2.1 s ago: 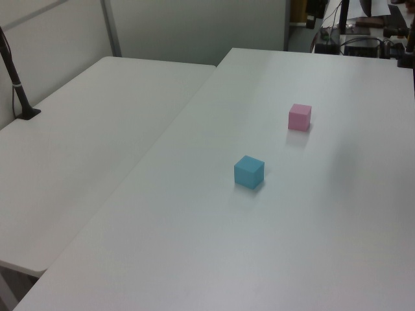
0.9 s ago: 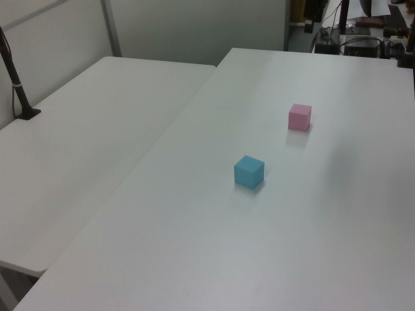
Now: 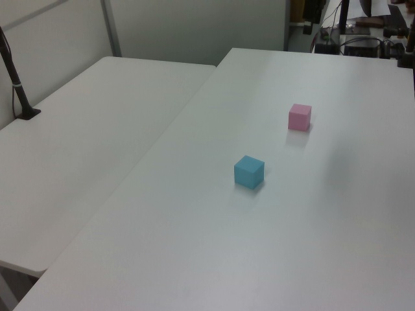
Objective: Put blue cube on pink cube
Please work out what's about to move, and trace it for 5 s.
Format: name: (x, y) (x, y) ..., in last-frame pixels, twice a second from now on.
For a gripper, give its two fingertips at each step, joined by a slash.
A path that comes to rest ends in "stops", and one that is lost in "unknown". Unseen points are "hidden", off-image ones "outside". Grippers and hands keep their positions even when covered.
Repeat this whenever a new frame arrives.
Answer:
gripper: (315, 24)/(306, 34) (315, 24)/(306, 34) (315, 24)/(306, 35) (314, 27)/(305, 37) (314, 27)/(305, 37) (314, 26)/(306, 37) (297, 56)/(291, 68) (274, 109)/(262, 123) (257, 142)/(243, 156) (256, 154)/(242, 169) (259, 163)/(246, 179)

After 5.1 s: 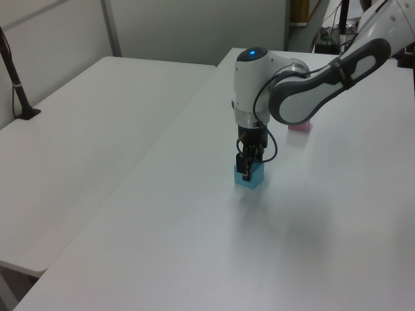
blue cube: (249, 172) (243, 164) (263, 107) (289, 65) (305, 57) (309, 66) (306, 80) (303, 93) (304, 98) stops
gripper: (259, 165)/(247, 181) (250, 164)/(240, 174) (271, 96)/(261, 104) (298, 62)/(290, 69) (312, 47)/(307, 54) (313, 67)/(309, 74) (308, 78)/(303, 86) (307, 90)/(302, 98) (308, 95)/(304, 104) (309, 89)/(302, 103) (327, 37)/(315, 49)

